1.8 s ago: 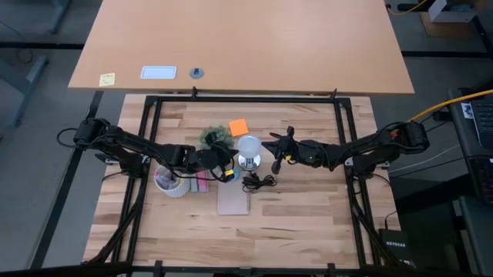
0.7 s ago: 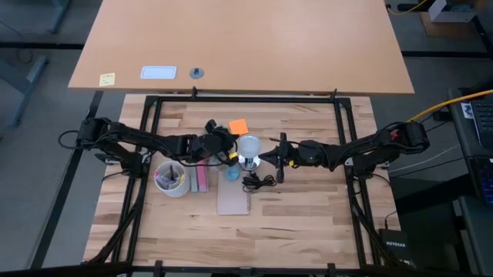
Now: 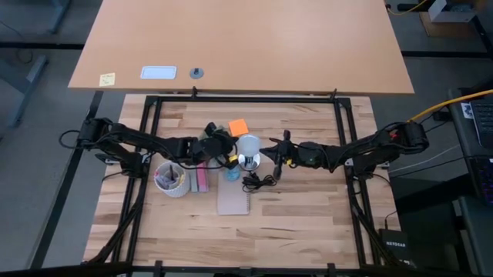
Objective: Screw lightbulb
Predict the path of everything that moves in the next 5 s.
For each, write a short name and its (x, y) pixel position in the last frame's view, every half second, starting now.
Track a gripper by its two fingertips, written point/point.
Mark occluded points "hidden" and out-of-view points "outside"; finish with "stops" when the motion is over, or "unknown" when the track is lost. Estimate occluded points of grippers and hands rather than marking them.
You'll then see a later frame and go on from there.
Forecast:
robot's left gripper: (240, 142)/(240, 142) (242, 152)/(242, 152) (240, 149)/(240, 149) (239, 144)/(239, 144) (242, 138)/(242, 138) (242, 141)/(242, 141) (244, 149)/(244, 149) (244, 150)/(244, 150) (247, 146)/(247, 146) (244, 137)/(244, 137) (241, 131)/(241, 131)

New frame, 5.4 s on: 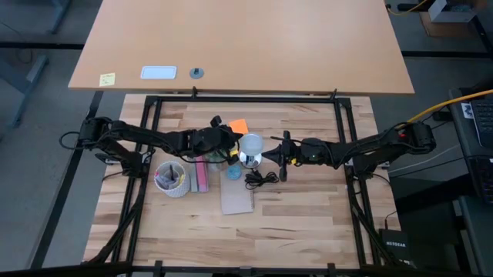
robot's left gripper: (243, 135)/(243, 135) (243, 136)/(243, 136) (243, 138)/(243, 138) (245, 146)/(245, 146) (245, 149)/(245, 149) (244, 144)/(244, 144) (244, 144)/(244, 144) (243, 141)/(243, 141) (241, 132)/(241, 132) (240, 128)/(240, 128) (241, 134)/(241, 134)
robot's right gripper: (262, 154)/(262, 154) (262, 154)/(262, 154) (263, 149)/(263, 149) (264, 143)/(264, 142) (264, 142)/(264, 141) (263, 141)/(263, 141) (263, 142)/(263, 141) (263, 141)/(263, 141) (261, 153)/(261, 152) (260, 158)/(260, 158) (258, 157)/(259, 156)

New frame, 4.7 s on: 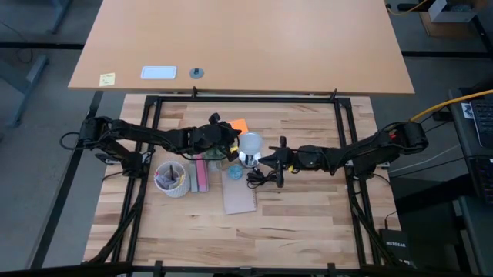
robot's left gripper: (241, 130)/(241, 130) (241, 136)/(241, 136) (241, 140)/(241, 140) (241, 144)/(241, 144) (242, 151)/(242, 151) (242, 156)/(242, 156) (239, 150)/(239, 150) (236, 129)/(236, 129) (238, 131)/(238, 131) (239, 134)/(239, 134) (242, 140)/(242, 140)
robot's right gripper: (258, 160)/(258, 159) (259, 154)/(259, 154) (261, 150)/(261, 149) (265, 143)/(265, 142) (265, 143)/(265, 143) (267, 141)/(268, 140) (264, 156)/(264, 155) (260, 157)/(260, 157) (260, 158)/(260, 157) (261, 154)/(261, 154) (264, 148)/(264, 147)

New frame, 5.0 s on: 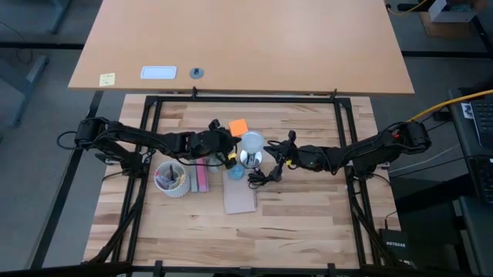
robot's right gripper: (264, 148)/(264, 147) (266, 141)/(266, 141) (266, 138)/(267, 138) (269, 143)/(269, 143) (262, 156)/(262, 156) (263, 152)/(263, 152) (263, 147)/(263, 146) (265, 143)/(265, 142) (265, 143)/(265, 142) (265, 138)/(265, 138) (266, 133)/(267, 133)

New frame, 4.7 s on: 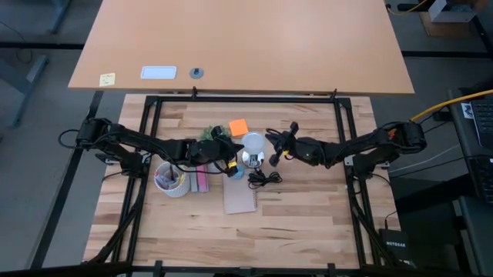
white light bulb: (253, 143) (253, 143) (253, 143) (253, 143) (254, 143) (257, 143) (256, 142) (249, 130) (243, 118) (238, 107) (238, 104)
robot's left gripper: (244, 146)/(244, 146) (247, 140)/(247, 140) (245, 127)/(245, 127) (242, 129)/(242, 129) (244, 138)/(244, 138) (246, 147)/(246, 147) (246, 150)/(246, 150) (247, 147)/(247, 147) (246, 141)/(246, 141) (244, 134)/(244, 134) (238, 106)/(238, 106)
robot's right gripper: (265, 135)/(266, 135) (268, 130)/(269, 130) (265, 158)/(266, 158) (263, 157)/(263, 157) (264, 149)/(264, 149) (267, 145)/(267, 144) (266, 142)/(267, 142) (265, 141)/(266, 140) (265, 135)/(265, 135) (266, 132)/(267, 131) (266, 131)/(266, 131)

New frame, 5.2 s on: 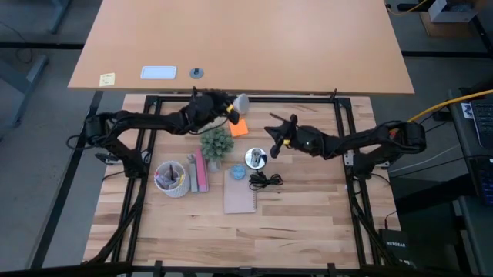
robot's left gripper: (237, 99)/(237, 99) (235, 85)/(235, 85) (246, 98)/(246, 98) (237, 100)/(237, 100) (216, 121)/(216, 121) (212, 121)/(212, 121) (196, 134)/(196, 134) (204, 148)/(204, 148) stops
robot's right gripper: (265, 128)/(266, 128) (264, 108)/(264, 108) (268, 101)/(268, 100) (281, 104)/(282, 103) (297, 109)/(297, 109) (301, 114)/(301, 113) (318, 123)/(318, 123) (309, 133)/(309, 133) (306, 137)/(306, 137) (304, 146)/(304, 146) (300, 155)/(300, 155)

